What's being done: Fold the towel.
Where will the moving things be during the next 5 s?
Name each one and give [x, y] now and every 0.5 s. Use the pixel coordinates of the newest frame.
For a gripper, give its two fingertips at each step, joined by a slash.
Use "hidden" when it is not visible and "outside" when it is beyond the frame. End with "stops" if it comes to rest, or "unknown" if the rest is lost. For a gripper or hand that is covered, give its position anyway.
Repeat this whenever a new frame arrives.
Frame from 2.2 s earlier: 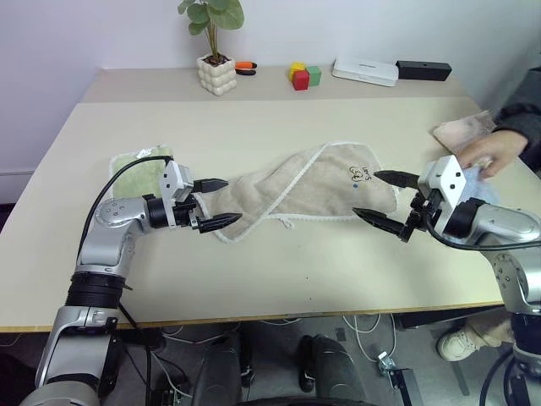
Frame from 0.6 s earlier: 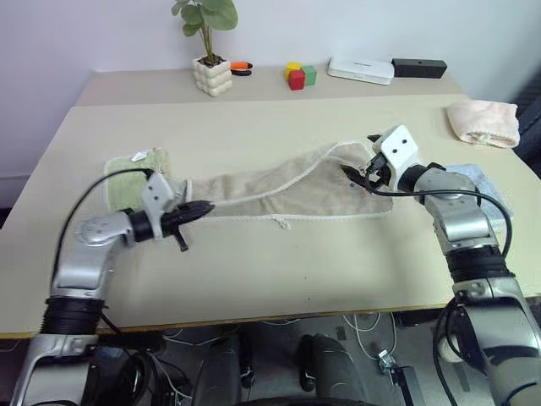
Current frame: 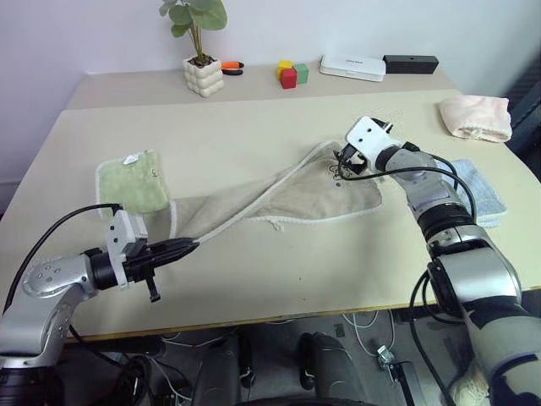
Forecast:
beige towel with white trim: [286, 195] [284, 194] [295, 205] [299, 209] [299, 210] [298, 205] [296, 196] [281, 133] [264, 94] [274, 171] [280, 178]
folded pink towel: [476, 118] [474, 118] [484, 122] [486, 124] [486, 124] [486, 124] [486, 124] [483, 121] [478, 118] [479, 118] [483, 121]
left gripper: [197, 240]/[200, 244] [201, 233]/[203, 237] [203, 226]/[205, 230] [204, 223]/[206, 227] [205, 220]/[208, 224] [199, 204]/[202, 208] [187, 181]/[190, 184] [152, 103]/[156, 106] [138, 69]/[141, 72] [181, 172]/[184, 177] [188, 188]/[191, 193]
right gripper: [362, 131]/[334, 151] [364, 150]/[340, 169] [371, 196]/[361, 206] [377, 199]/[364, 226] [379, 159]/[359, 178] [378, 141]/[361, 152] [376, 144]/[368, 150] [385, 92]/[383, 96] [393, 68]/[389, 73] [379, 169]/[371, 183] [373, 195]/[363, 219]

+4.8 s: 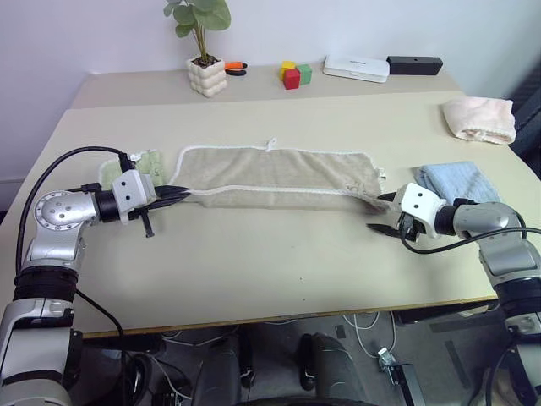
beige towel with white trim: [279, 178] [281, 178] [278, 185] [278, 201] [280, 209] [284, 200] [286, 194] stops
left gripper: [188, 189]/[191, 194] [188, 187]/[191, 191] [183, 208]/[185, 212] [176, 229]/[178, 233] [175, 221]/[177, 225] [183, 184]/[186, 188] [191, 158]/[193, 162] [201, 138]/[204, 141] [221, 127]/[226, 129] [219, 166]/[223, 168] [211, 170]/[224, 177]
right gripper: [377, 197]/[366, 225] [367, 191]/[358, 209] [374, 208]/[370, 217] [385, 235]/[384, 240] [390, 235]/[388, 240] [381, 195]/[379, 199] [373, 169]/[371, 172] [367, 150]/[364, 153] [347, 151]/[342, 152] [361, 170]/[357, 173] [378, 161]/[361, 165]

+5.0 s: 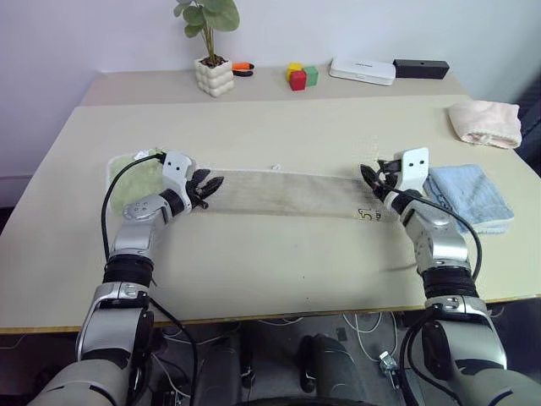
beige towel with white trim: [286, 195] [286, 195] [286, 195] [294, 193] [303, 191] [295, 190] [272, 189] [272, 190] stops
left gripper: [211, 170]/[224, 177] [215, 159]/[236, 184] [217, 158]/[233, 191] [215, 158]/[232, 191] [212, 158]/[231, 191] [210, 158]/[230, 190] [209, 158]/[228, 190] [209, 160]/[229, 192] [209, 162]/[230, 193] [211, 173]/[231, 200] [214, 197]/[225, 205]
right gripper: [378, 161]/[361, 165] [378, 200]/[374, 192] [394, 211]/[389, 201] [398, 197]/[394, 191] [403, 183]/[399, 181] [374, 178]/[371, 178] [303, 195]/[300, 196] [289, 186]/[281, 192] [295, 160]/[273, 182] [307, 184]/[300, 188] [311, 176]/[291, 188]

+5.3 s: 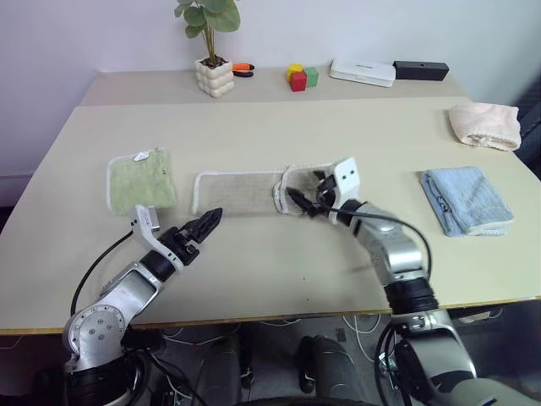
beige towel with white trim: [269, 191] [271, 191] [274, 191] [295, 183] [314, 181] [320, 187] [319, 188] [317, 189] [314, 190] stops
folded pink towel: [485, 126] [486, 127] [491, 129] [494, 130] [496, 131] [496, 130] [495, 130] [493, 129] [489, 127] stops
left gripper: [216, 211]/[222, 208] [205, 203]/[210, 199] [208, 197]/[213, 195] [270, 174]/[273, 174] [327, 175]/[330, 176] [344, 195]/[356, 205] [319, 164]/[339, 176] [302, 154]/[311, 155] [299, 170]/[303, 170] [277, 155]/[297, 158] [251, 140]/[277, 154]
right gripper: [314, 172]/[286, 188] [324, 157]/[302, 187] [336, 162]/[317, 195] [366, 162]/[345, 197] [396, 163]/[370, 198] [410, 157]/[379, 191] [397, 140]/[367, 163] [361, 152]/[347, 160] [347, 172]/[343, 175] [377, 159]/[362, 157] [369, 158]/[342, 160]

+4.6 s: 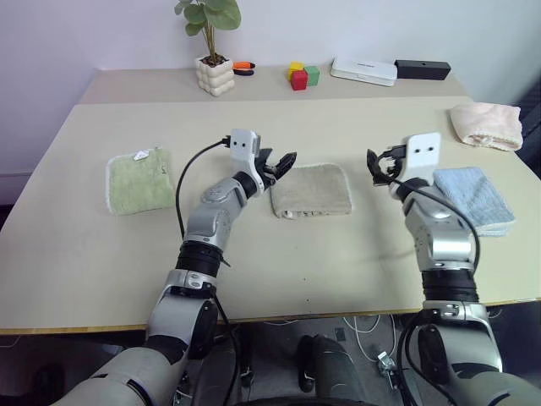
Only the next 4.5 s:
beige towel with white trim: [311, 191] [311, 191] [311, 191] [311, 187] [351, 172] [425, 166] [499, 161] [487, 174] [478, 183] [477, 186]
left gripper: [272, 149]/[297, 152] [246, 138]/[272, 154] [234, 157]/[251, 185] [230, 161]/[245, 194] [243, 156]/[257, 189] [262, 152]/[273, 185] [281, 148]/[290, 181] [284, 148]/[294, 181] [288, 148]/[297, 182] [290, 150]/[300, 183]
right gripper: [387, 152]/[369, 150] [364, 159]/[335, 162] [345, 189]/[326, 182] [332, 192]/[323, 186] [367, 174]/[363, 172] [443, 170]/[440, 168] [519, 166]/[516, 164] [505, 181]/[501, 179] [491, 194]/[482, 196] [493, 198]/[484, 192]

